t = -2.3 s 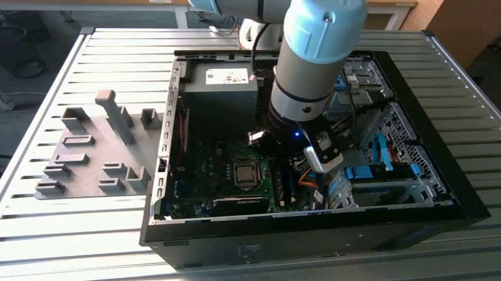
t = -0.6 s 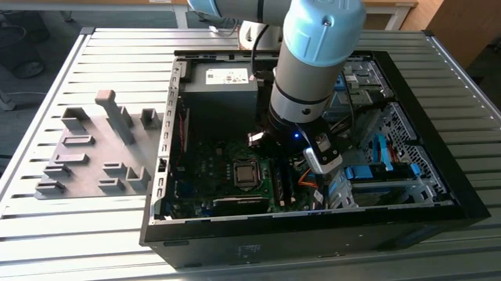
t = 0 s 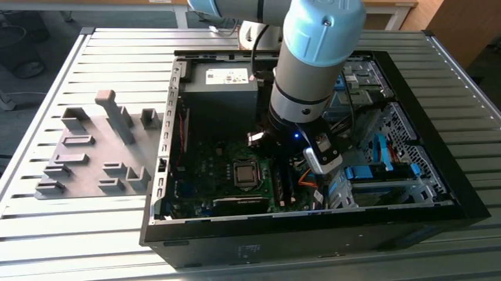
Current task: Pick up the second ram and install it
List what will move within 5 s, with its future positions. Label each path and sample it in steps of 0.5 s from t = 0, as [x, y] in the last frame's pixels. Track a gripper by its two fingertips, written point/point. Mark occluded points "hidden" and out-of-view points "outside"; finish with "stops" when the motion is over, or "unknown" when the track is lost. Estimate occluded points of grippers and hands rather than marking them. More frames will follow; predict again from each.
gripper: [278, 164]/[273, 164] [279, 162]/[273, 162] [279, 159]/[273, 159] [280, 156]/[274, 156] [280, 155]/[274, 155] [279, 154]/[275, 154] [277, 154]/[277, 154] [277, 156]/[277, 156] stops

